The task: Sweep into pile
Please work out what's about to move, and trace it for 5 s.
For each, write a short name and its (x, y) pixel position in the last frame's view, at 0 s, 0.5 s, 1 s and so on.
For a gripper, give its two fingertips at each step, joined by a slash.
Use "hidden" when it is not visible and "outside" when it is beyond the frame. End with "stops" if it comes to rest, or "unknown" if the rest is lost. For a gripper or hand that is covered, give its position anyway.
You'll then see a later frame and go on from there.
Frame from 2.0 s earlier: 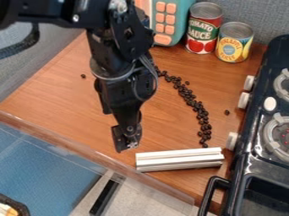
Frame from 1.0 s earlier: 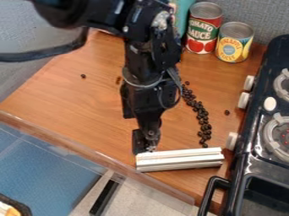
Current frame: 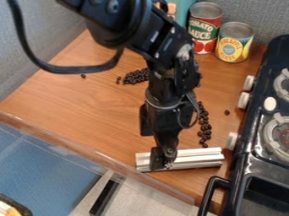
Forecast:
silver aluminum bar: (180, 160) (180, 159) (180, 159) (178, 155) (174, 143) (179, 134) (182, 125) (182, 113) (179, 105) (174, 100) (167, 94)
dark coffee beans: (173, 96) (173, 96) (173, 96) (173, 95) (173, 92) (172, 91) (172, 89) (171, 86) (169, 83) (166, 82) (163, 80)
black robot gripper: (156, 169)/(146, 134) (162, 170)/(154, 142) (168, 171)/(161, 149) (169, 169)/(163, 149) (167, 156)/(160, 138) (172, 146)/(164, 129) (177, 136)/(168, 121) (178, 125)/(169, 111) (176, 117)/(167, 103) (172, 111)/(161, 99) (165, 105)/(154, 93)

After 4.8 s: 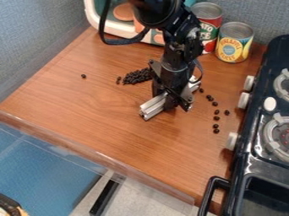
silver aluminum bar: (171, 97) (161, 89) (150, 83) (152, 90) (154, 97) (157, 104) (165, 134) (177, 128) (189, 122) (191, 117) (188, 115)
dark coffee beans: (165, 81) (161, 79) (157, 78) stops
black robot gripper: (169, 108)/(158, 96) (160, 100)/(149, 89) (149, 93)/(138, 83) (150, 101)/(140, 89) (151, 108)/(143, 94) (152, 116)/(146, 99) (157, 146)/(154, 129) (170, 140)/(165, 123) (182, 133)/(176, 117) (186, 129)/(178, 114) (186, 128)/(176, 113)

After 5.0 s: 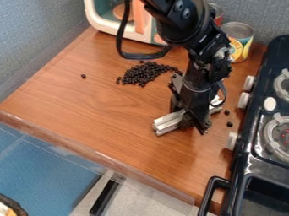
silver aluminum bar: (188, 115) (189, 111) (187, 105) (183, 103) (180, 95) (188, 97) (195, 98) (202, 100) (193, 94) (179, 87) (165, 80)
dark coffee beans: (157, 77) (157, 77) (156, 76) (156, 76) (156, 76) (156, 76) (156, 76) (155, 76) (152, 75) (147, 74) (143, 73)
black robot gripper: (186, 128)/(176, 113) (187, 122)/(176, 109) (186, 116)/(174, 104) (183, 115)/(170, 103) (180, 108)/(166, 96) (188, 109)/(174, 98) (196, 109)/(183, 99) (204, 110)/(191, 101) (196, 104)/(182, 96) (184, 96)/(169, 90) (173, 87)/(156, 84)

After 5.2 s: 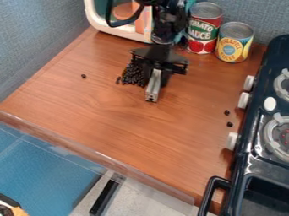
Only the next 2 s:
silver aluminum bar: (157, 78) (154, 82) (159, 89) (167, 96) (169, 95)
black robot gripper: (164, 85)/(148, 82) (161, 91)/(145, 87) (166, 99)/(149, 94) (171, 108)/(154, 98) (174, 113)/(152, 97)

